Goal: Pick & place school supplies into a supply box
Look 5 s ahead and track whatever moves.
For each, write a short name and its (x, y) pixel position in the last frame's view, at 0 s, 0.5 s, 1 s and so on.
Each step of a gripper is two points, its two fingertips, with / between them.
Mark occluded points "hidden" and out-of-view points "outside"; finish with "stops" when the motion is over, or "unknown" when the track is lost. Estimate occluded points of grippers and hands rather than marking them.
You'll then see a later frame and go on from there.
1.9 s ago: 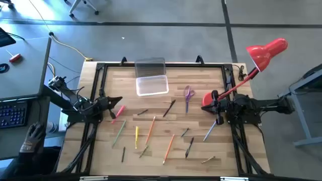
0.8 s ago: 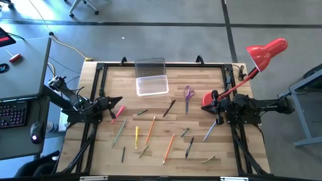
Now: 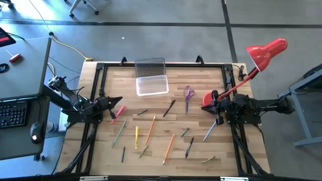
robot's left gripper: (122, 97)/(122, 98) (122, 97)/(122, 98) (122, 97)/(122, 98) (122, 97)/(122, 98) (123, 99)/(123, 99) (123, 100)/(123, 100) (123, 100)/(124, 100) (124, 107)/(124, 108) (121, 121)/(121, 121) (125, 107)/(125, 108) (124, 100)/(125, 104)

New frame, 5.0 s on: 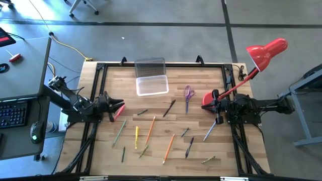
pink marker: (118, 114) (118, 114) (118, 114) hidden (119, 115) (120, 115) (119, 114) hidden (143, 94) (150, 85) (149, 85)
robot's left gripper: (124, 100)/(125, 104) (124, 99)/(125, 101) (128, 104)/(129, 106) (124, 106)/(126, 108) (121, 102)/(124, 104) (117, 105)/(120, 106) (117, 106)/(121, 107) (123, 106)/(123, 107) (145, 89)/(145, 89) (157, 77)/(157, 78) (156, 80)/(157, 81)

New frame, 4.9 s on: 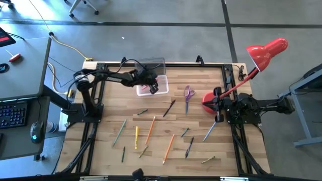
black pencil: (169, 108) (169, 108) (169, 108) (169, 108) (169, 108) (169, 108) (169, 109) (167, 110) (160, 101) (154, 88) (156, 90)
robot's left gripper: (156, 80)/(157, 81) (156, 79)/(158, 82) (157, 67)/(159, 70) (145, 68)/(147, 71) (143, 69)/(144, 72) (143, 69)/(144, 72) (143, 69)/(144, 72) (143, 74)/(144, 77) (137, 75)/(138, 78) stops
robot's right gripper: (202, 104)/(202, 104) (203, 102)/(203, 102) (197, 102)/(197, 102) (171, 107)/(171, 107) (164, 108)/(164, 107) (166, 113)/(165, 109) (166, 117)/(165, 114) (163, 117)/(163, 116) (146, 101)/(146, 101) (147, 89)/(147, 88) (149, 92)/(149, 91)

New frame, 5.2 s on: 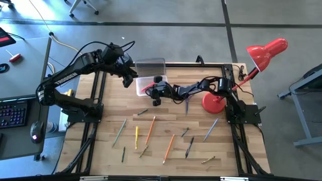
dark green crayon: (142, 112) (142, 112) (142, 112) (142, 111) (144, 108) (149, 99) (154, 91) (156, 90) stops
robot's right gripper: (147, 91)/(147, 89) (143, 116)/(142, 114) (144, 113)/(143, 111) (146, 111)/(145, 109) (146, 111)/(146, 111) (146, 104)/(146, 104) (157, 90)/(157, 90) (158, 90)/(158, 88) (171, 112)/(170, 110) (204, 139)/(203, 138) (206, 140)/(205, 138)

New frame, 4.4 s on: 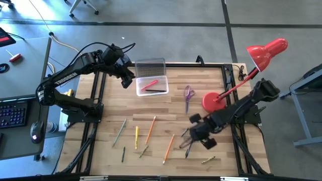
light blue pencil: hidden hidden hidden (207, 130) hidden hidden hidden hidden (153, 89) stops
dark teal crayon: (185, 132) (185, 132) (185, 132) (185, 132) hidden (182, 123) (181, 119) (181, 116) (181, 116) hidden (181, 116)
robot's right gripper: (198, 136)/(197, 135) (207, 140)/(206, 139) (205, 141)/(203, 139) (199, 140)/(199, 140) (170, 125)/(170, 125) (143, 98)/(143, 98) (142, 91)/(142, 91) (144, 91)/(143, 89) (166, 104)/(166, 102) (177, 115)/(177, 112) (180, 117)/(180, 115)

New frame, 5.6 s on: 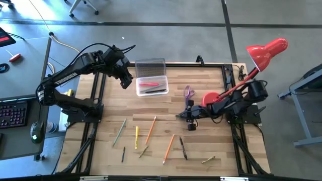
dark teal crayon: (181, 116) (171, 113) (153, 84) (153, 88) hidden hidden hidden hidden hidden hidden (154, 90)
light green pencil: (119, 133) (119, 133) (119, 133) (119, 133) (119, 133) (119, 133) (120, 132) (122, 126) (128, 121) (129, 119) (132, 120)
robot's left gripper: (131, 76)/(133, 78) (131, 75)/(133, 78) (131, 75)/(133, 78) (131, 75)/(132, 78) (119, 100)/(121, 102) (119, 134)/(121, 135) (120, 125)/(123, 127) (126, 117)/(126, 118) (130, 112)/(132, 113) (132, 110)/(133, 110) (141, 107)/(141, 108)
robot's right gripper: (179, 118)/(179, 115) (167, 113)/(167, 113) (150, 85)/(150, 85) (150, 89)/(150, 87) (148, 92)/(148, 89) (147, 93)/(147, 91) (147, 93)/(147, 91) (147, 93)/(147, 91) (146, 94)/(147, 91) (145, 97)/(145, 94) (147, 102)/(147, 99)

